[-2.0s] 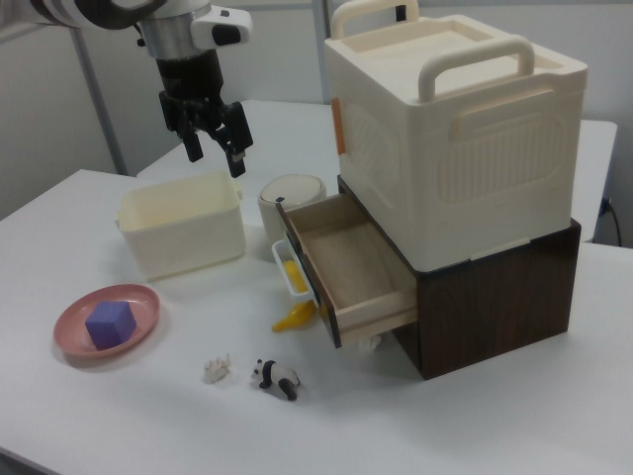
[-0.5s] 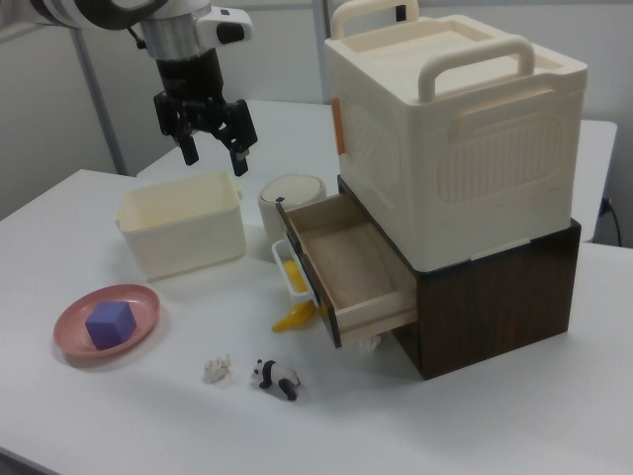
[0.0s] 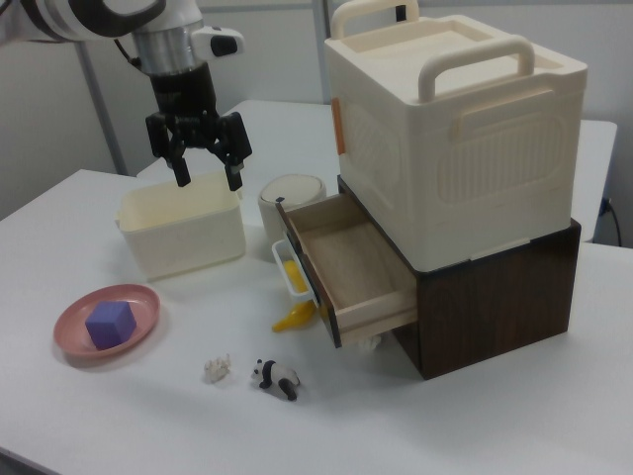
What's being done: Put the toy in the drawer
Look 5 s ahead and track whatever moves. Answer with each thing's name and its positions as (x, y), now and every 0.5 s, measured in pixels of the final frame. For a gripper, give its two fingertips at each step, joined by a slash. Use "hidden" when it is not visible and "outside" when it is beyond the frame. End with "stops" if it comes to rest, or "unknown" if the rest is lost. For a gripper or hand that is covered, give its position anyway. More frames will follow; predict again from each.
toy panda: (277, 378) (277, 378) (277, 378) (277, 378) (277, 378) (278, 378) (282, 377) (286, 376) (290, 375) (292, 374) (271, 350)
gripper: (236, 189)/(188, 185) (224, 243)/(175, 241) (237, 286)/(189, 288) (265, 320)/(218, 327) (275, 345)/(230, 356) (284, 365)/(243, 375) (291, 363)/(250, 372) (293, 369)/(259, 377) (294, 361)/(268, 367) (294, 358)/(272, 363) (293, 347)/(271, 351)

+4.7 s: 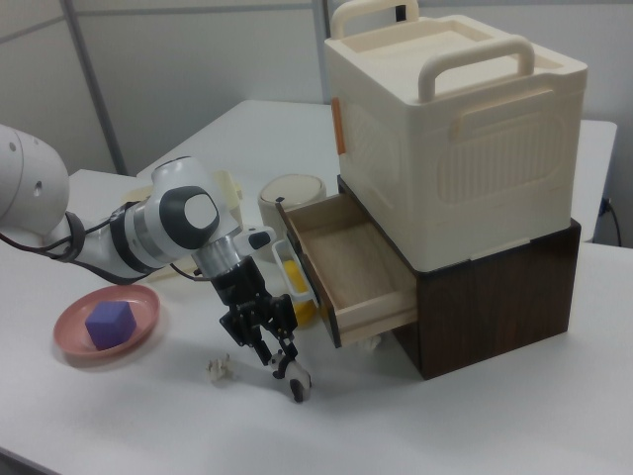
toy panda: (292, 374) (260, 337) (228, 300) (236, 263) (276, 226) (312, 214) (346, 235) (385, 243) stops
gripper: (294, 358)/(272, 363) (290, 335)/(269, 339) (238, 294)/(218, 297) (217, 227)/(197, 225) (266, 206)/(248, 197) (320, 193)/(302, 181) (344, 206)/(323, 190) (350, 202)/(319, 180) (294, 201)/(264, 180) (263, 189)/(227, 174) (246, 179)/(206, 166)

